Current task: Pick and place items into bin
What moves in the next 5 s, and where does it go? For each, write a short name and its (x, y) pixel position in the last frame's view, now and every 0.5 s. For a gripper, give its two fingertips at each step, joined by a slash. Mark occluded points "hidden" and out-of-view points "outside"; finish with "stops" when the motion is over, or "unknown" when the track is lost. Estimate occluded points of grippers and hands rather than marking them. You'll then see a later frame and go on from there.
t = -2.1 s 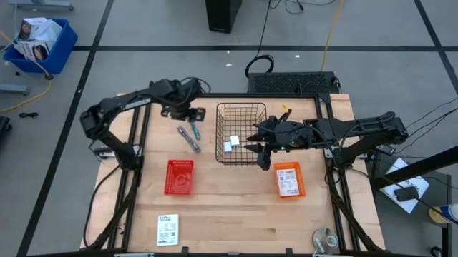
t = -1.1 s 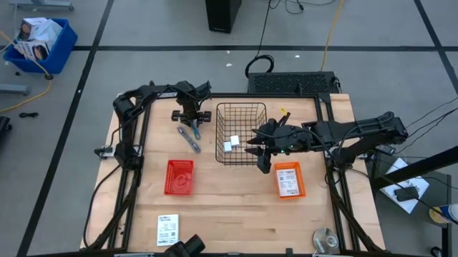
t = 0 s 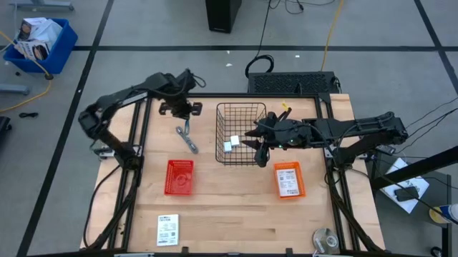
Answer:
teal and gray utility knife: (187, 123) (178, 148) (179, 178) (180, 188) (181, 185) (181, 183) (180, 180) stops
robot's left gripper: (187, 119)/(188, 119) (178, 141)/(180, 141) (179, 169)/(180, 169) (178, 185)/(179, 185) (181, 181)/(182, 180) (181, 175)/(182, 175) (177, 177)/(185, 174) (185, 151)/(191, 144) (177, 137)/(183, 131) (182, 140)/(190, 136) (181, 143)/(189, 141)

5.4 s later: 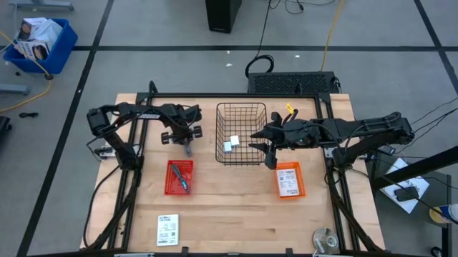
gray utility knife: (186, 142) (190, 132) (182, 142) (176, 168) (180, 174) (181, 177) (181, 174) (180, 171) (180, 171) (180, 169) (180, 167)
flat white box: (168, 230) (168, 230) (168, 230) (168, 230) (168, 230) (168, 230) (168, 230) (169, 231) (170, 232) (192, 216) (216, 205)
robot's left gripper: (183, 144)/(188, 143) (190, 134)/(191, 133) (184, 139)/(185, 139) (177, 164)/(178, 164) (178, 178)/(179, 178) (176, 177)/(182, 176) (179, 191)/(180, 192) (162, 221)/(163, 221) (173, 234)/(173, 234) (195, 221)/(195, 221) (220, 203)/(220, 203)
robot's right gripper: (249, 144)/(250, 137) (248, 143)/(250, 136) (247, 143)/(248, 135) (246, 142)/(248, 134) (246, 142)/(247, 135) (246, 143)/(248, 135) (246, 143)/(248, 135) (247, 145)/(248, 137) (254, 146)/(255, 139) (264, 158)/(265, 151) (264, 182)/(265, 176)

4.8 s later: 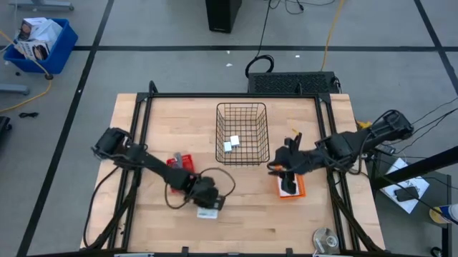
flat white box: (208, 204) (227, 207) (233, 210) (233, 210) (234, 210) (235, 211) (234, 209) (231, 212) (229, 216) (226, 213) (224, 210)
robot's left gripper: (211, 207)/(211, 207) (233, 214)/(234, 214) (239, 218)/(239, 218) (219, 212)/(219, 212) (220, 212)/(220, 212) (224, 212)/(224, 212) (221, 210)/(221, 210) (220, 212)/(220, 212) (219, 212)/(220, 212) (228, 212)/(228, 212) (229, 215)/(229, 215)
robot's right gripper: (268, 172)/(269, 165) (258, 193)/(259, 189) (256, 212)/(257, 209) (252, 224)/(254, 221) (250, 213)/(251, 212) (250, 209)/(250, 209) (245, 217)/(245, 217) (237, 213)/(237, 213) (233, 217)/(233, 217) (228, 215)/(228, 215) (231, 210)/(231, 210)

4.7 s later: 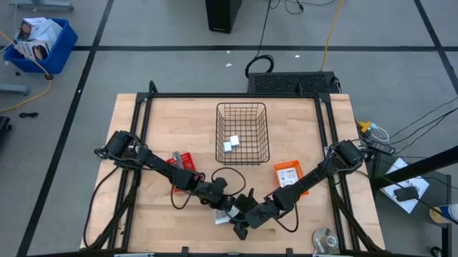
flat white box: (226, 213) (223, 208) (218, 204) (215, 202) (217, 202) (223, 206) (226, 207) (226, 207) (226, 207) (227, 207) (229, 217)
red plastic basket: (183, 172) (183, 172) (183, 172) (183, 172) (184, 173) (190, 179) (193, 182) (188, 174) (183, 162) stops
robot's left gripper: (230, 211)/(230, 211) (228, 215)/(228, 215) (223, 206)/(223, 206) (210, 199)/(211, 199) (209, 197)/(209, 198) (223, 201)/(223, 201) (217, 216)/(217, 216) (199, 201)/(199, 201) (209, 206)/(209, 206) (216, 211)/(216, 211) (218, 215)/(218, 215)
robot's right gripper: (230, 215)/(230, 215) (231, 211)/(231, 211) (233, 214)/(233, 214) (239, 211)/(239, 211) (247, 206)/(247, 206) (252, 210)/(252, 210) (250, 209)/(250, 209) (249, 208)/(249, 208) (247, 204)/(247, 204) (244, 203)/(244, 203) (237, 213)/(237, 213)

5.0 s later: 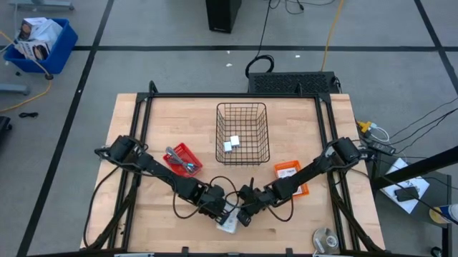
robot's left gripper: (218, 215)/(218, 215) (223, 215)/(223, 215) (226, 217)/(226, 217) (225, 218)/(226, 218) (221, 219)/(222, 220) (209, 223)/(210, 224) (203, 213)/(208, 218) (201, 207)/(209, 216) (202, 207)/(209, 215) (201, 207)/(209, 215) (198, 205)/(206, 212)
robot's right gripper: (237, 213)/(237, 213) (232, 212)/(232, 212) (231, 215)/(231, 215) (231, 215)/(231, 215) (231, 216)/(231, 216) (231, 216)/(231, 216) (231, 216)/(231, 216) (232, 217)/(232, 217) (237, 217)/(237, 217) (241, 206)/(241, 206) (238, 204)/(239, 203)

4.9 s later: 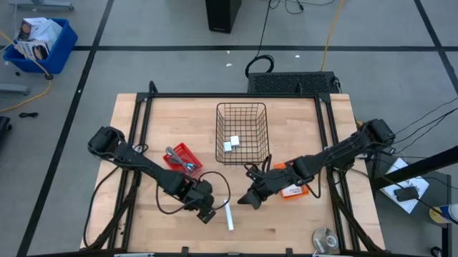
flat white box: (228, 215) (228, 215) (228, 215) (228, 215) (228, 215) (228, 215) (228, 215) (237, 209) (245, 204) (268, 192) (293, 180)
robot's left gripper: (200, 207)/(208, 215) (209, 191)/(214, 200) (199, 176)/(201, 185) (183, 164)/(184, 173) (175, 161)/(174, 171) (174, 160)/(174, 171) (174, 161)/(174, 171) (174, 161)/(173, 171) (173, 161)/(173, 171) (173, 161)/(173, 171) (175, 157)/(176, 166)
robot's right gripper: (238, 203)/(238, 202) (235, 208)/(237, 205) (231, 204)/(232, 202) (226, 204)/(231, 202) (225, 207)/(233, 203) (226, 206)/(233, 202) (226, 208)/(233, 204) (223, 210)/(230, 207) (229, 211)/(230, 211) (262, 189)/(263, 189) (291, 173)/(293, 172)

